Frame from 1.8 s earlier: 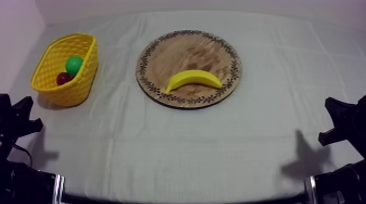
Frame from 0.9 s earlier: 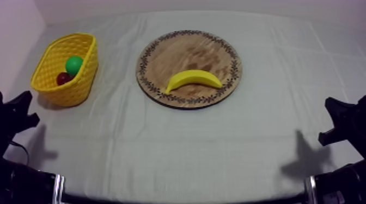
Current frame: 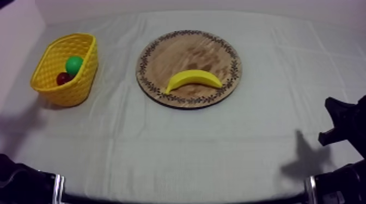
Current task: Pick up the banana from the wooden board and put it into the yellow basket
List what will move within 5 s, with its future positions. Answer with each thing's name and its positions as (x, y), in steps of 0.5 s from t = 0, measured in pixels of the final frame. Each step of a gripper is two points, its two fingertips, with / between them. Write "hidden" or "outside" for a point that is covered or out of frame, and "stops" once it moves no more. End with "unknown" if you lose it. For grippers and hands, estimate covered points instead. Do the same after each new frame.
yellow banana: (193, 79) (193, 79) (193, 79) (193, 79) (193, 79) (193, 79) (193, 79) (193, 79) (193, 77) (192, 71) (190, 65)
robot's left gripper: outside outside outside outside (174, 40)/(174, 40) (165, 27)/(178, 53) (169, 34)/(181, 65) (181, 52)/(192, 80) (185, 60)/(194, 83) (186, 65)/(192, 79) (184, 56)/(189, 67)

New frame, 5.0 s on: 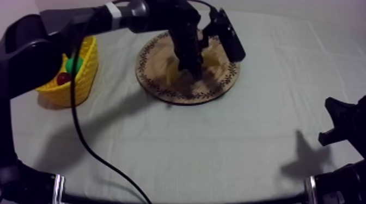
yellow banana: (190, 65) (146, 24) (57, 22) (58, 14) (58, 29) (57, 52) (66, 67) (68, 70) stops
green ball: (74, 66) (74, 66) (74, 66) (74, 66) (74, 66) (74, 66) (80, 67) stops
robot's left gripper: (184, 56)/(189, 67) (137, 19)/(148, 28) (50, 21)/(63, 25) (46, 5)/(59, 4) (53, 36)/(65, 35) (49, 53)/(60, 52) (38, 47)/(62, 46) (41, 27)/(49, 26) (16, 13)/(17, 13) (1, 49)/(1, 49) (19, 90)/(19, 90)

